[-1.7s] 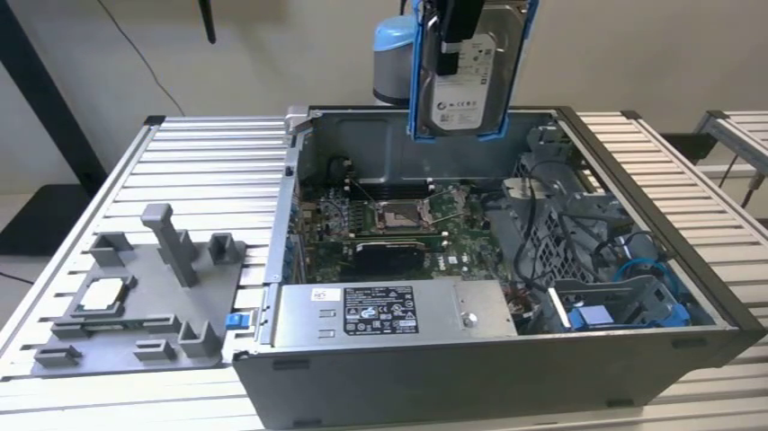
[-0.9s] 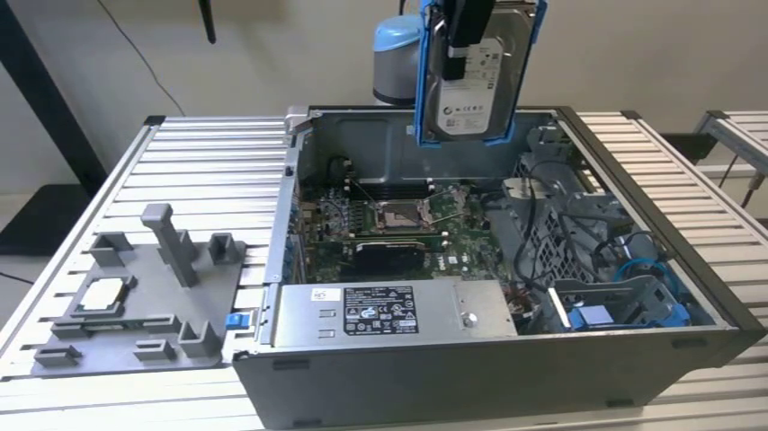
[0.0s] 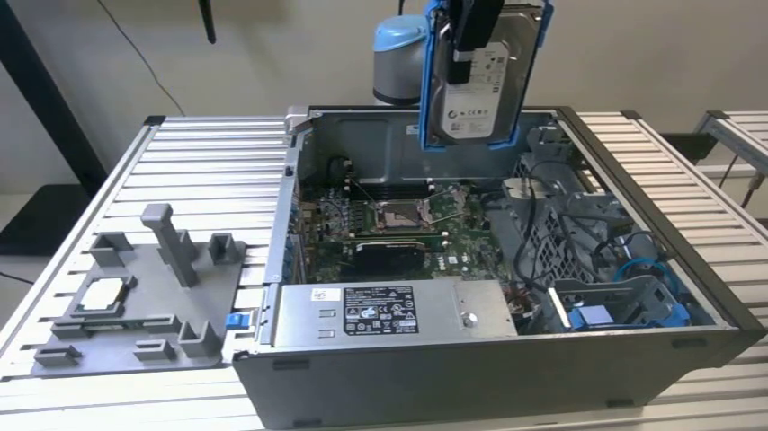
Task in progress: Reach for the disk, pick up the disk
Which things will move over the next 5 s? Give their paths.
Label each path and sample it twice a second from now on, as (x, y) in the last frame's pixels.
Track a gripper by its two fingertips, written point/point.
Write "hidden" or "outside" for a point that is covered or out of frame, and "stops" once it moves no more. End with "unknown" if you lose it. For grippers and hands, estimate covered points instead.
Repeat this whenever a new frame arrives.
hard disk in blue caddy: (482, 75) (485, 77) (489, 79) (493, 81) (500, 83) (508, 85) (515, 87) (522, 89) (528, 92) (534, 95) (539, 97)
gripper: (451, 77)/(451, 77) (453, 79)/(453, 79) (456, 81)/(456, 81) (462, 83)/(462, 83) (469, 85)/(469, 85) (476, 86)/(476, 86) (483, 88)/(483, 88) (490, 89)/(490, 89) (497, 91)/(497, 91) (507, 92)/(507, 92) (514, 95)/(514, 95)

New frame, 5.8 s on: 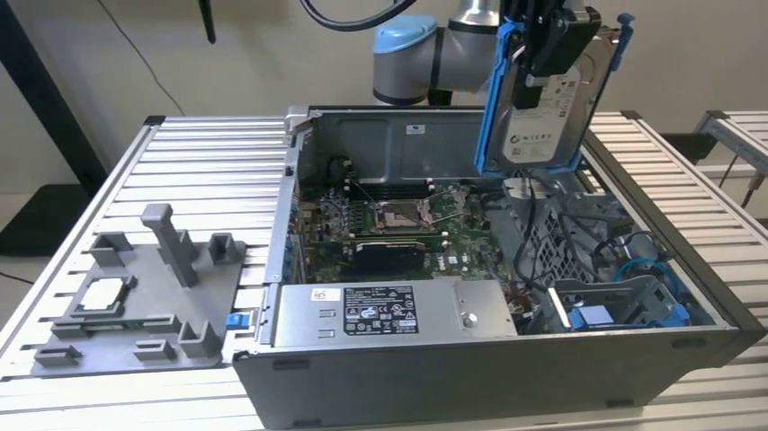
hard disk in blue caddy: (548, 102) (550, 107) (548, 110) (550, 116) (553, 122) (554, 123) (556, 126) (563, 134) (572, 143) (579, 151) (587, 160)
gripper: (517, 102)/(517, 102) (518, 108)/(518, 108) (514, 110)/(514, 110) (518, 118)/(518, 118) (518, 122)/(518, 122) (518, 122)/(518, 122) (520, 126)/(520, 126) (526, 136)/(526, 136) (532, 146)/(532, 146) (539, 156)/(539, 156) (545, 166)/(545, 166)

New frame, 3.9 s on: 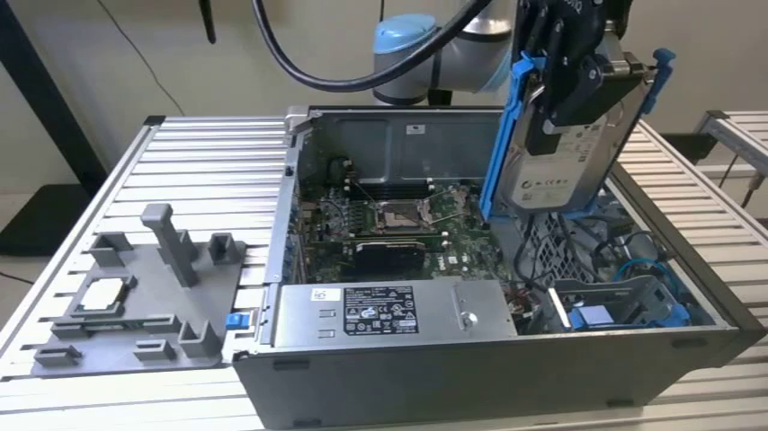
hard disk in blue caddy: (570, 141) (578, 150) (585, 158) (593, 167) (601, 175) (615, 182) (635, 188) (656, 193) (683, 201) (698, 209) (700, 217)
gripper: (531, 144)/(531, 144) (537, 154)/(537, 154) (544, 164)/(544, 164) (549, 173)/(549, 173) (555, 180)/(555, 180) (568, 185)/(568, 185) (587, 190)/(587, 190) (610, 196)/(610, 196) (634, 205)/(634, 205) (651, 215)/(651, 215) (652, 222)/(652, 222)

